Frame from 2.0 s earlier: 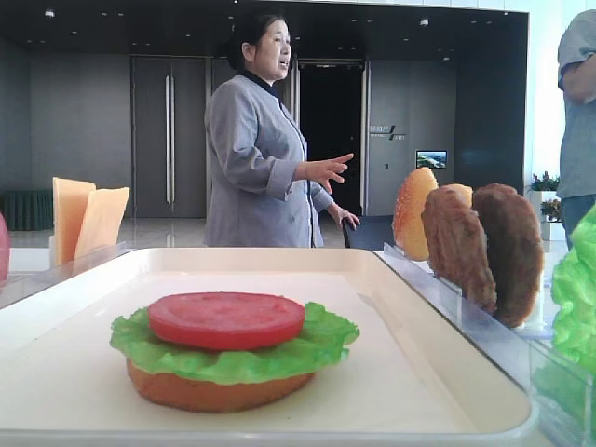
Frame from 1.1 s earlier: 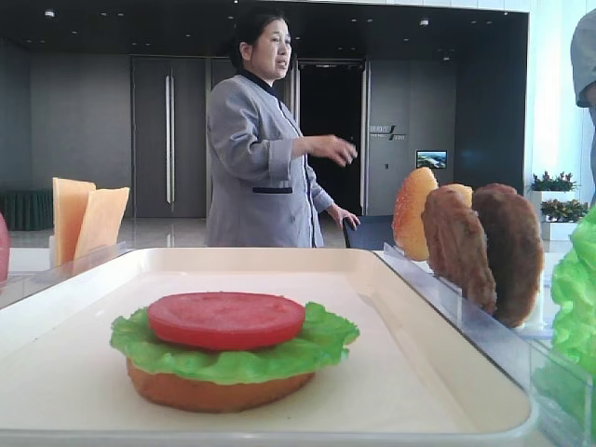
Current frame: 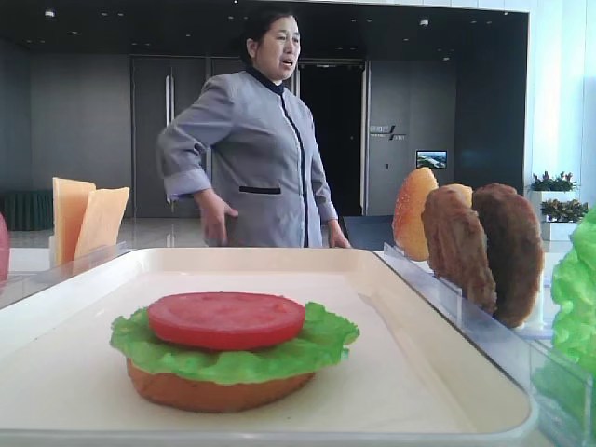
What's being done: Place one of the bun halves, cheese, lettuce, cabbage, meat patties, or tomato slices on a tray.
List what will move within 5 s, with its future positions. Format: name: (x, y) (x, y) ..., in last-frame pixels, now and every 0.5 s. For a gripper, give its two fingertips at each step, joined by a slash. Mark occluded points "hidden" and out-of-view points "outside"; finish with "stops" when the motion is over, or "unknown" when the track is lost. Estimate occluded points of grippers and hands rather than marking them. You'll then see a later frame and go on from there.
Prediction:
robot's right gripper: outside outside outside outside outside outside (536, 24)/outside (457, 111)/(538, 123) (373, 107)/(444, 119) (395, 169)/(468, 172) (400, 201)/(472, 200)

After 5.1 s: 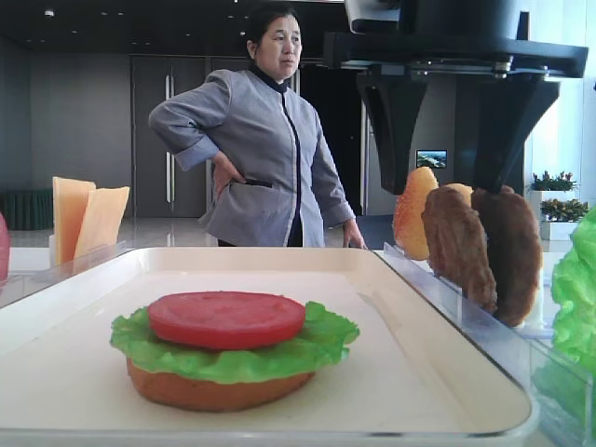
robot's right gripper: (400, 201)/(471, 200) (402, 204)/(470, 202) (399, 201)/(467, 200) (381, 182)/(449, 184) (385, 209)/(452, 208) (397, 210)/(457, 206) (402, 210)/(461, 205) (408, 210)/(466, 205) (414, 234)/(465, 228) (419, 234)/(462, 229) (410, 217)/(453, 213)

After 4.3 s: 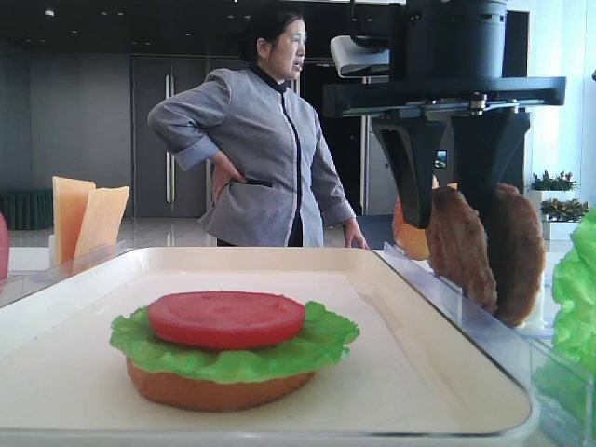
brown meat patty: (460, 251) (460, 252) (459, 252) (431, 217) (395, 171) (394, 100) (491, 68) (574, 55) (589, 49) (588, 44) (530, 49)
robot's right gripper: (418, 234)/(461, 229) (411, 222)/(455, 218) (421, 218)/(452, 215) (431, 218)/(448, 216) (391, 159)/(407, 159) (367, 68)/(381, 68) (477, 38)/(491, 38) (561, 17)/(577, 17) outside outside outside

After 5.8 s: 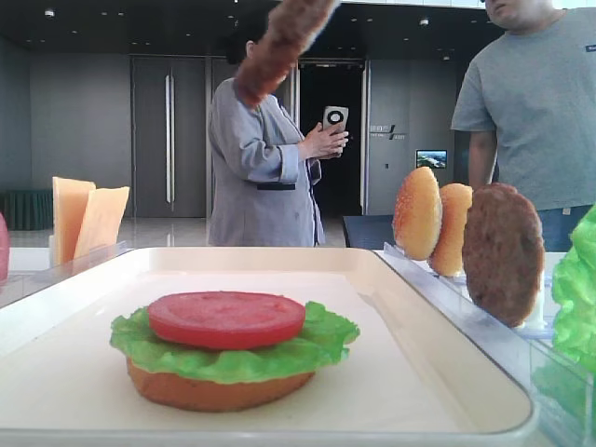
brown meat patty: (293, 28) (241, 100) (200, 162) (195, 193) (190, 212) (187, 220) (183, 228) (190, 230) (201, 231) (213, 245) (219, 255)
robot's right gripper: outside (244, 9)/(259, 35) (231, 107)/(245, 129) (233, 121)/(246, 142) (218, 134)/(231, 155) (214, 166)/(226, 187) (219, 175)/(232, 195) (217, 169)/(230, 190) (233, 171)/(245, 191) (244, 188)/(257, 207) (245, 190)/(258, 209)

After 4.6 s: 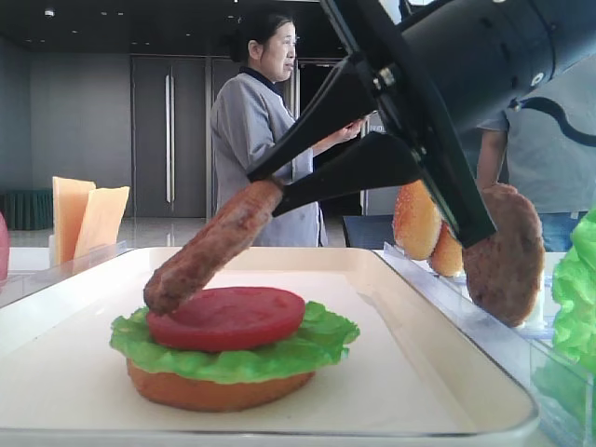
brown meat patty: (214, 247) (219, 256) (224, 265) (225, 277) (219, 294) (223, 301) stops
robot's right gripper: (245, 190)/(258, 208) (245, 190)/(258, 209) (237, 183)/(276, 236) (217, 188)/(279, 264) (212, 236)/(289, 287) (287, 182)/(357, 213) (404, 57)/(463, 62) (454, 5)/(512, 9) outside outside outside

